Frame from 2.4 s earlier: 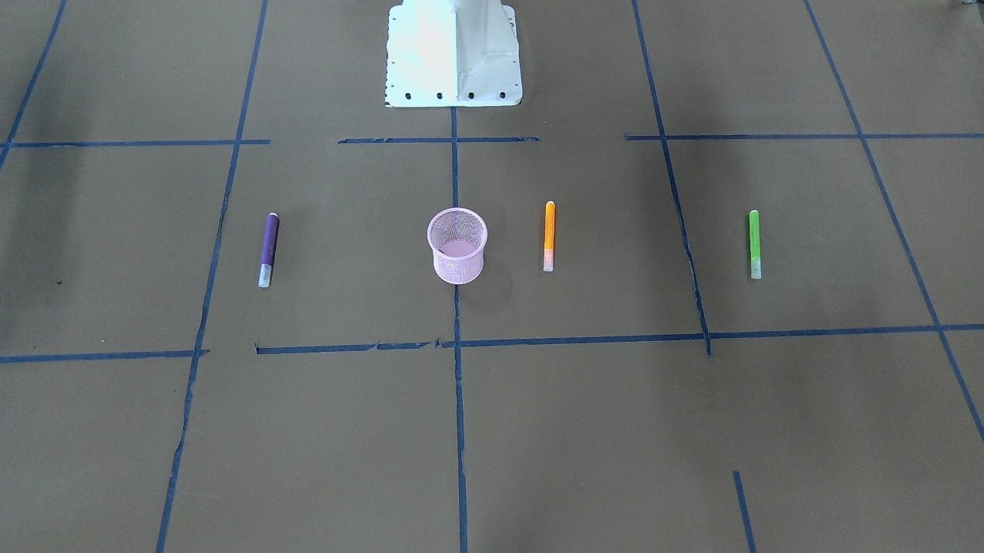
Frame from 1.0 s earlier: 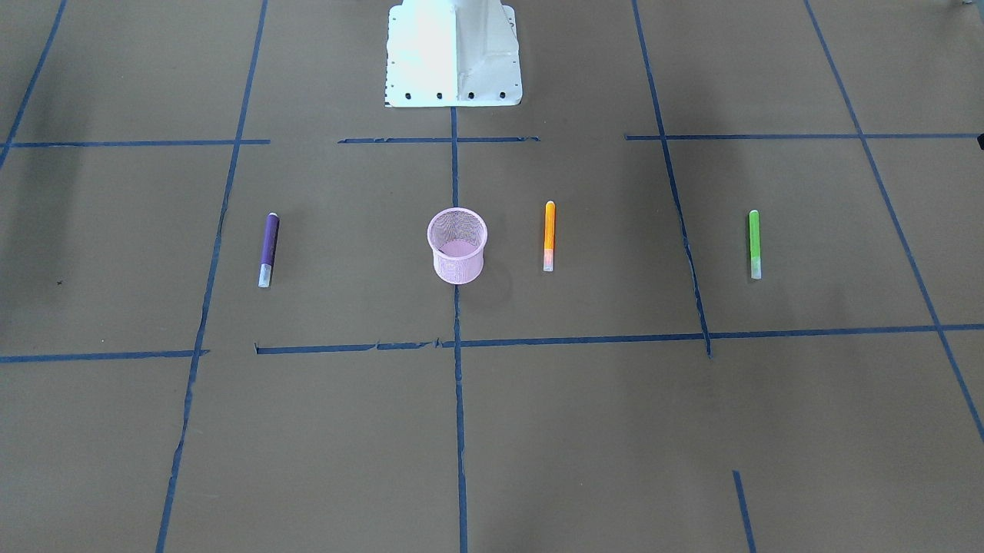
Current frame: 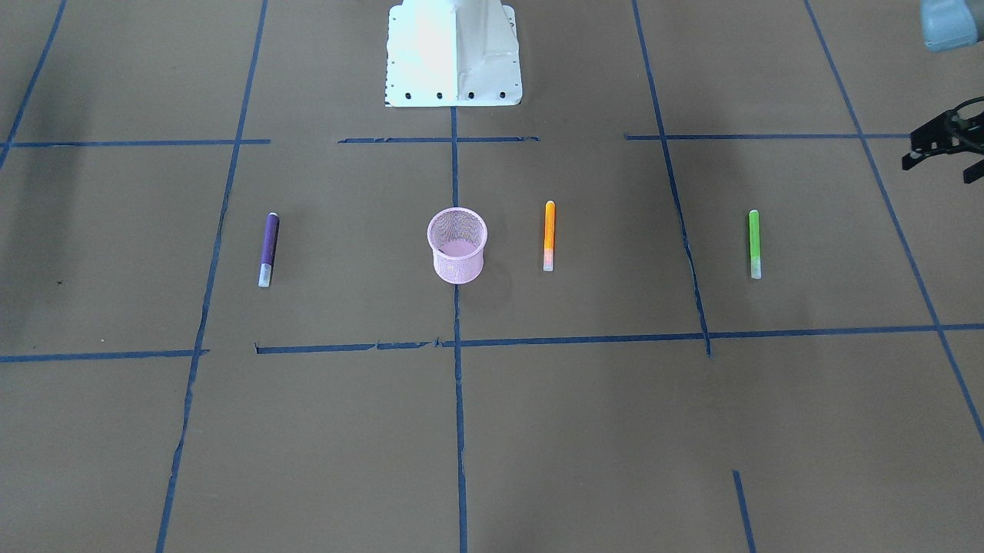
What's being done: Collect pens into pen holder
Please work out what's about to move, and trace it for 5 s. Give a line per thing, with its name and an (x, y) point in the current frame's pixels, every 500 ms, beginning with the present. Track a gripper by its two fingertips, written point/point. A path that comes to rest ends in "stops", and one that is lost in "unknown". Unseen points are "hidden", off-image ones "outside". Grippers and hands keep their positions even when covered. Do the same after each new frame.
green pen: (755, 244) (755, 244) (755, 244) (755, 244) (755, 244) (718, 236) (652, 221) (587, 206) (525, 195) (467, 190) (457, 211)
robot's left gripper: (964, 178)/(908, 166) (838, 220)/(787, 206) (795, 244)/(746, 232) (791, 252)/(742, 242) (784, 257)/(739, 247) (760, 255)/(751, 253) (725, 259)/(717, 255) (621, 224)/(612, 219) (505, 204)/(496, 200) (458, 199)/(449, 195) (449, 216)/(439, 213)

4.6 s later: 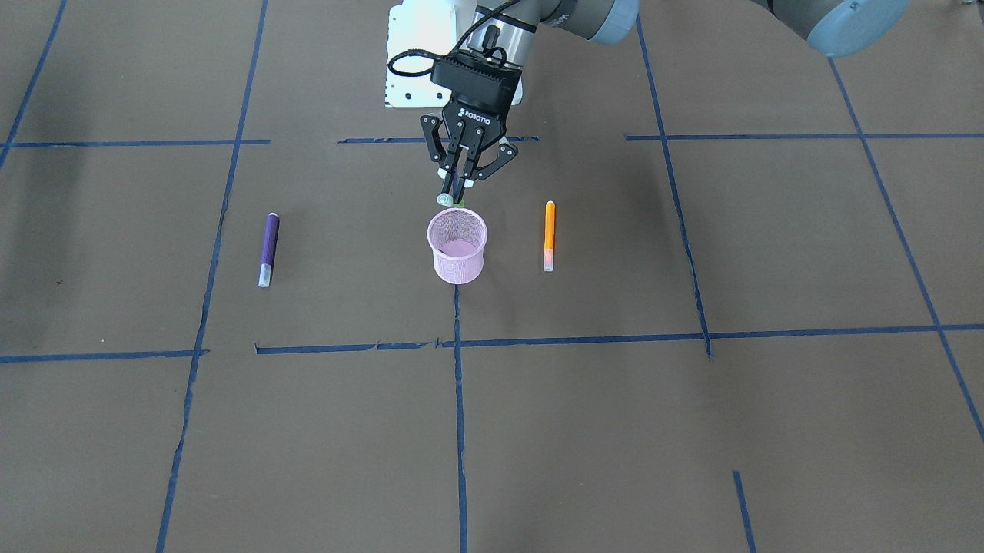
green pen: (455, 189) (457, 217) (460, 245) stops
robot's left gripper: (455, 202)/(445, 198) (450, 220)/(439, 216) (467, 234)/(445, 226) (502, 248)/(458, 231) (605, 279)/(561, 264) (690, 285)/(646, 270) (715, 277)/(670, 263) (718, 274)/(672, 260) (718, 273)/(672, 258) (722, 273)/(676, 259) (771, 271)/(724, 254)

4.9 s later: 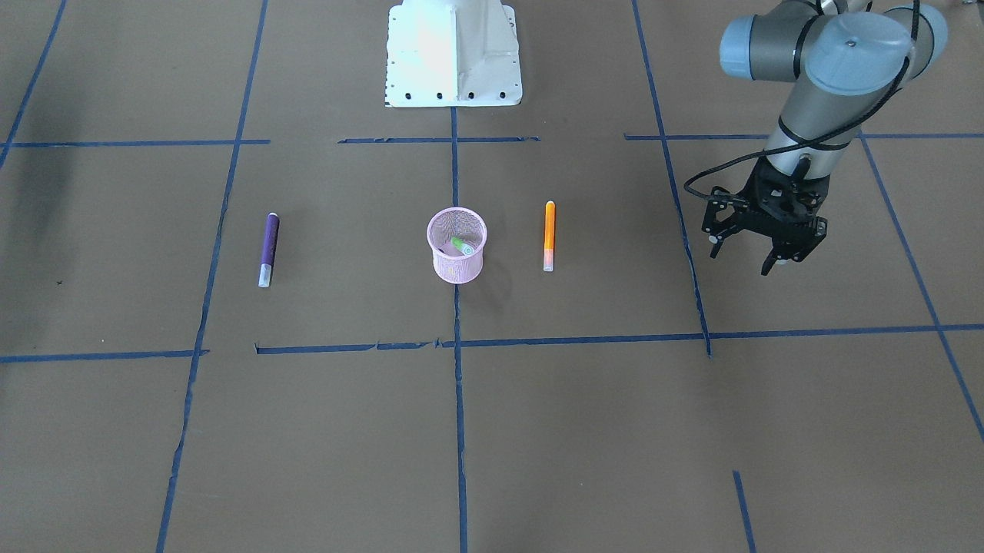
yellow pen: hidden (88, 257) (301, 267) (371, 249) (434, 229) (451, 241) (457, 247) stops
robot's left gripper: (760, 271)/(713, 255) (852, 271)/(801, 252) (881, 268)/(826, 250) (887, 269)/(828, 250) (894, 270)/(834, 251) (895, 270)/(832, 250) (834, 283)/(774, 266) (683, 259)/(630, 245) (601, 230)/(552, 221) (582, 241)/(543, 235) (574, 246)/(540, 240)
robot's right gripper: outside (84, 263)/(74, 268) (307, 275)/(297, 279) (410, 249)/(400, 253) (445, 232)/(435, 236) (454, 225)/(434, 232) (458, 205)/(404, 226) (393, 225)/(339, 243) (278, 238)/(226, 251) (212, 237)/(161, 248) (204, 236)/(153, 247)

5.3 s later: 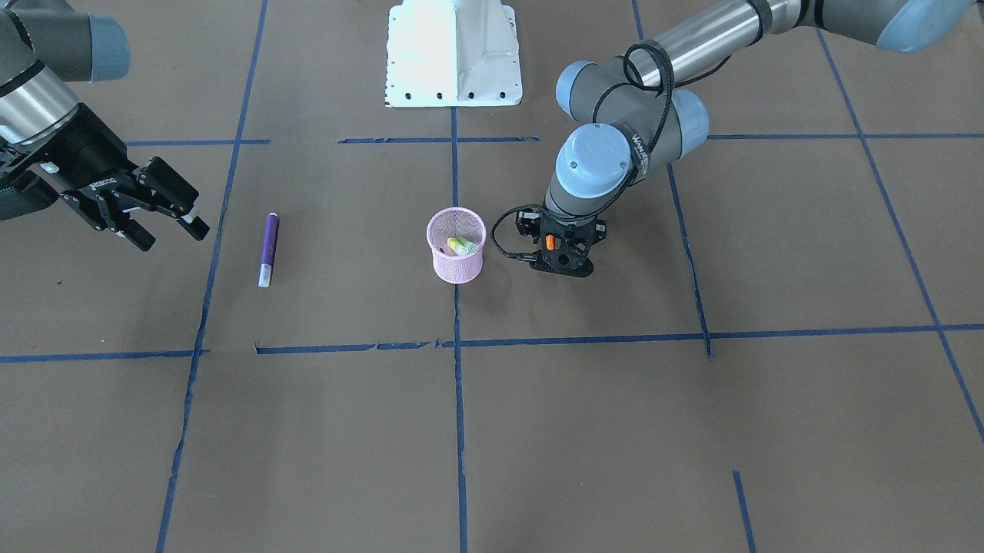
orange pen: (549, 237) (546, 236) (542, 235) (527, 227) (504, 215) (481, 202) (465, 209) (455, 230) (450, 241) stops
robot's left gripper: (568, 244)/(535, 238) (557, 244)/(536, 240) (549, 244)/(540, 242) (532, 242)/(521, 239) (493, 225)/(482, 222) (477, 213)/(466, 211) (467, 225)/(455, 224) (477, 232)/(439, 226) (510, 234)/(457, 222) (596, 252)/(546, 237) (617, 253)/(567, 239)
robot's right gripper: (202, 236)/(152, 247) (203, 236)/(152, 247) (201, 237)/(150, 248) (190, 234)/(140, 245) (186, 234)/(135, 245) (183, 235)/(132, 246) (180, 234)/(129, 245) (180, 237)/(129, 247) (232, 236)/(181, 240) (285, 229)/(233, 227) (285, 244)/(234, 244)

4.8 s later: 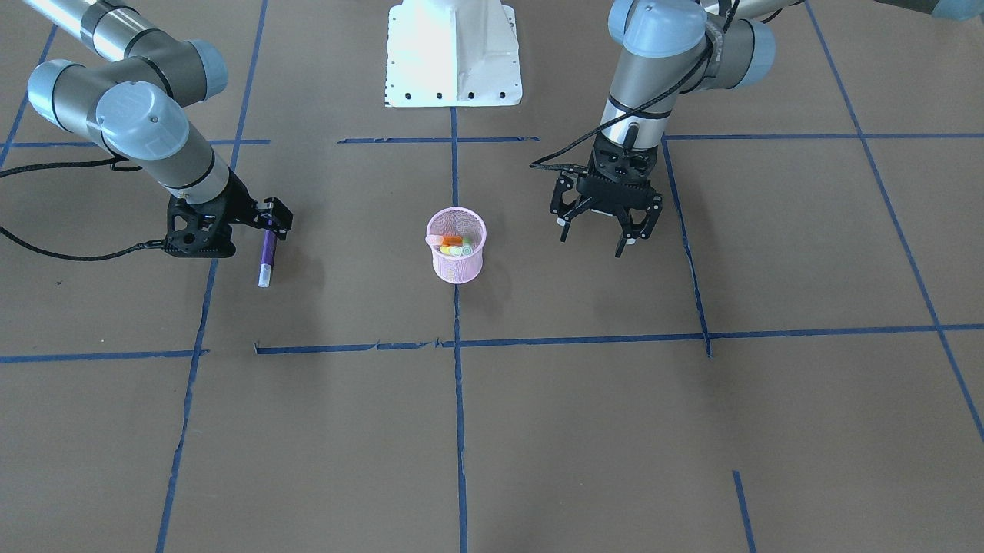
purple pen: (269, 249) (269, 249) (269, 249) (275, 249) (282, 250) (320, 228) (381, 189) (413, 206) (441, 230) (455, 243) (455, 243)
robot's left gripper: (614, 253)/(565, 239) (618, 253)/(567, 238) (618, 253)/(567, 238) (618, 253)/(566, 238) (618, 250)/(566, 235) (622, 239)/(569, 223) (627, 234)/(571, 216) (630, 229)/(572, 211) (634, 227)/(576, 209) (639, 228)/(581, 211) (726, 256)/(667, 240)
robot's right gripper: (284, 235)/(233, 235) (292, 247)/(242, 247) (291, 249)/(250, 247) (283, 253)/(253, 252) (279, 257)/(269, 257) (325, 231)/(314, 231) (396, 199)/(384, 200) (436, 202)/(424, 204) (460, 216)/(449, 217) (486, 198)/(441, 205) (459, 206)/(396, 222)

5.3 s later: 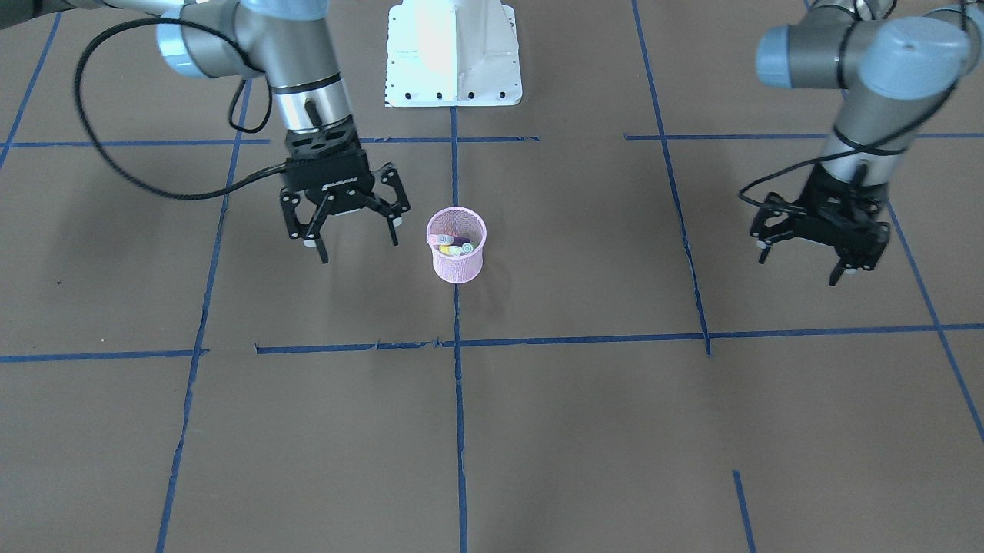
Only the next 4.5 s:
robot's left gripper: (827, 279)/(763, 260) outside/(969, 247) outside outside outside outside stops
robot's right gripper: (394, 244)/(330, 260) (200, 303)/(130, 324) outside outside outside outside outside outside stops

